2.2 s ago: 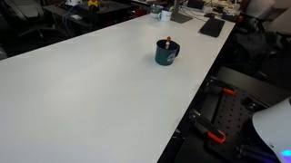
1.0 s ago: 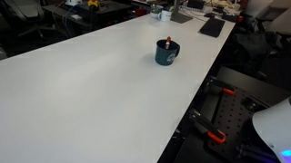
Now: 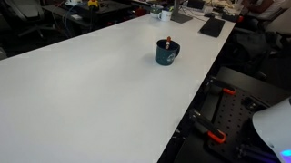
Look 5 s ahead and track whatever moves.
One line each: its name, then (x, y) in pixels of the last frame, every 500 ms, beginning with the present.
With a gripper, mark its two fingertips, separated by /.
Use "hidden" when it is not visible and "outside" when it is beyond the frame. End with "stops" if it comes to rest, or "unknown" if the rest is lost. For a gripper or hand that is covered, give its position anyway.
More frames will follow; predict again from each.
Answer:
gripper: outside outside (182, 7)/(173, 3) (182, 10)/(173, 6) (178, 16)/(168, 13) (174, 18)/(165, 16) (175, 23)/(165, 21) (177, 28)/(167, 26) (176, 28)/(167, 27) (175, 37)/(166, 37) (175, 37)/(166, 37)

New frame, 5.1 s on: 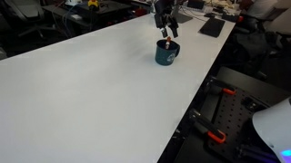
dark green mug: (166, 52) (166, 52) (166, 52) (165, 53) (164, 53) (164, 53) (164, 53) (163, 52) (159, 51) stops
marker with orange cap: (167, 47) (167, 47) (167, 47) (164, 47) (162, 47) (163, 47) (163, 47) (163, 47) (162, 46) (160, 46) (159, 45)
gripper: (176, 38)/(166, 37) (176, 40)/(168, 40) (176, 41)/(168, 41) (173, 43)/(170, 43) (172, 43)/(170, 43) (173, 41)/(168, 42) (172, 40)/(163, 40) (168, 41)/(162, 41) (166, 42)/(164, 42) (168, 40)/(162, 40) (167, 35)/(158, 34)

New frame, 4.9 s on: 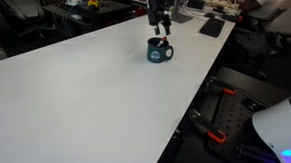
dark green mug: (159, 50) (159, 50) (159, 50) (159, 50) (159, 50) (159, 50) (159, 51) (160, 51) (163, 50) stops
marker with orange cap: (159, 45) (159, 45) (159, 45) (159, 46) (159, 46) (159, 46) (160, 47) (160, 47) (164, 46) (166, 46) (167, 46)
gripper: (168, 35)/(159, 35) (165, 35)/(156, 34) (166, 37)/(158, 36) (167, 40)/(160, 39) (168, 40)/(162, 40) (168, 40)/(163, 40) (167, 41)/(165, 41) (167, 42)/(165, 42) (170, 41)/(163, 40) stops

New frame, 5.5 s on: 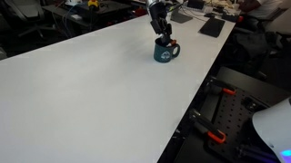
gripper: (169, 43)/(165, 43) (167, 43)/(166, 43) (168, 42)/(162, 41) (168, 39)/(159, 37) (168, 41)/(159, 39) (169, 41)/(160, 39) (169, 43)/(160, 40) (168, 44)/(164, 43) (169, 43)/(162, 42) (167, 44)/(164, 43) (167, 44)/(164, 44)

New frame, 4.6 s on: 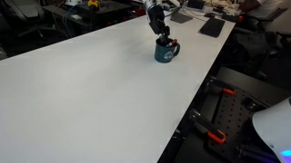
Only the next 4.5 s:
gripper: (167, 44)/(164, 43) (167, 45)/(164, 44) (168, 44)/(164, 43) (168, 35)/(159, 32) (168, 24)/(156, 20) (179, 25)/(167, 21) (182, 21)/(169, 16) (179, 23)/(170, 26) (180, 36)/(173, 40) (181, 37)/(174, 41)

